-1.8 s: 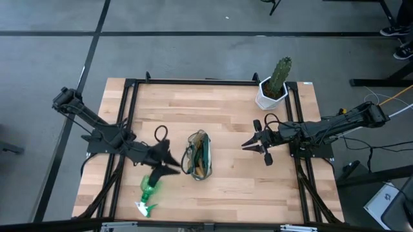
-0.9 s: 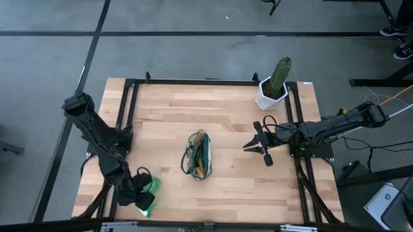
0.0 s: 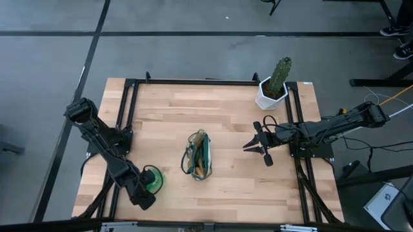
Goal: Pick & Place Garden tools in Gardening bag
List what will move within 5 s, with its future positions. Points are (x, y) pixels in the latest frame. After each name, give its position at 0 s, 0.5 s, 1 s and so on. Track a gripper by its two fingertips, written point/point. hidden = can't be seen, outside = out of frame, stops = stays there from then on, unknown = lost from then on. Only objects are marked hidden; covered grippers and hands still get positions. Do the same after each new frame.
green spray bottle: (150, 186) (164, 164) (166, 160) (166, 160) (168, 160) (168, 160) (169, 157) (169, 151) (170, 143) (178, 134) (194, 135)
robot's left gripper: (141, 193)/(146, 199) (156, 174)/(159, 179) (160, 161)/(163, 165) (162, 159)/(166, 165) (161, 157)/(166, 165) (162, 157)/(167, 165) (164, 158)/(167, 163) (165, 155)/(168, 160) (169, 142)/(172, 147) (184, 134)/(187, 140) (203, 134)/(204, 141)

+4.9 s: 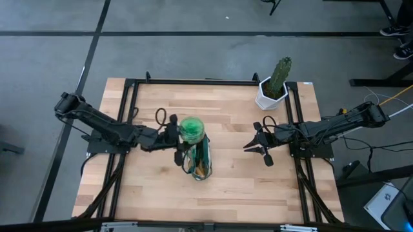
green spray bottle: (192, 133) (204, 140) (201, 142) (199, 143) (201, 143) (201, 144) (197, 146) (197, 153) (197, 151) (196, 154) (195, 163)
green and beige gardening bag: (199, 155) (199, 156) (198, 156) (196, 156) (196, 156) (197, 156) (197, 157) (191, 163) stops
robot's left gripper: (199, 133)/(200, 140) (210, 139)/(211, 146) (202, 140)/(203, 147) (197, 140)/(199, 147) (197, 140)/(199, 149) (197, 142)/(199, 150) (197, 144)/(199, 153) (194, 149)/(194, 158) (189, 149)/(190, 158) (188, 135)/(189, 145) (199, 149)/(199, 159)
robot's right gripper: (244, 151)/(244, 148) (244, 151)/(244, 148) (244, 151)/(244, 148) (244, 151)/(244, 148) (240, 141)/(240, 139) (221, 144)/(222, 139) (206, 148)/(205, 139) (203, 147)/(203, 138) (204, 149)/(203, 140) (206, 150)/(205, 141) (206, 152)/(205, 144)

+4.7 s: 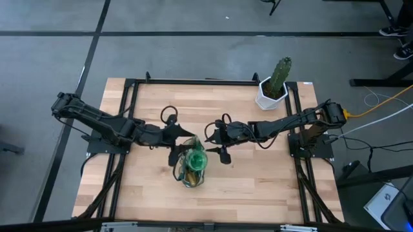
green spray bottle: (196, 160) (195, 164) (191, 166) (187, 167) (187, 167) (187, 165) (188, 162) (188, 157) (189, 152) (193, 154) (198, 155)
green and beige gardening bag: (192, 163) (192, 163) (187, 163) (183, 163) (183, 163) (183, 163) (183, 161) (185, 158) (186, 156) (192, 158) (198, 160)
robot's left gripper: (194, 136)/(195, 145) (199, 154)/(199, 164) (196, 158)/(196, 167) (195, 153)/(195, 163) (190, 154)/(189, 162) (188, 170)/(187, 173) (189, 178)/(189, 178) (186, 169)/(186, 169) (192, 175)/(192, 175) (186, 155)/(186, 155) (185, 156)/(185, 157)
robot's right gripper: (206, 150)/(205, 142) (207, 153)/(206, 144) (207, 153)/(206, 145) (208, 154)/(206, 146) (205, 159)/(202, 150) (200, 154)/(196, 146) (199, 153)/(195, 145) (199, 150)/(199, 148) (202, 149)/(202, 149) (208, 159)/(208, 159) (211, 170)/(211, 170)

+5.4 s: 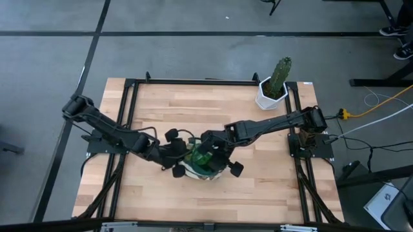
robot's left gripper: (192, 152)/(192, 152) (201, 162)/(201, 162) (192, 160)/(192, 160) (192, 158)/(192, 158) (192, 156)/(192, 156) (192, 155)/(192, 155) (193, 150)/(193, 150) (193, 155)/(193, 155) (194, 151)/(194, 152) (195, 131)/(195, 131) (180, 132)/(180, 132)
robot's right gripper: (213, 174)/(213, 174) (214, 173)/(214, 173) (216, 173)/(216, 173) (217, 173)/(217, 173) (218, 171)/(216, 170) (216, 171)/(213, 167) (216, 170)/(214, 166) (226, 161)/(223, 157) (242, 162)/(238, 158) (255, 158)/(252, 154) (257, 156)/(255, 151)

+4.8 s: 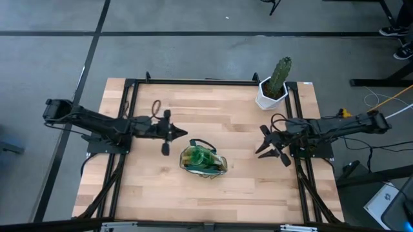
robot's left gripper: (188, 133)/(188, 133) (172, 130)/(172, 130) stops
robot's right gripper: (258, 158)/(255, 154) (257, 154)/(255, 150) (257, 152)/(255, 148) (256, 149)/(255, 145) (256, 149)/(255, 145) (256, 149)/(255, 145) (257, 152)/(256, 148) (257, 153)/(256, 149) (257, 153)/(256, 149) (256, 149)/(255, 145) (255, 146)/(254, 141)

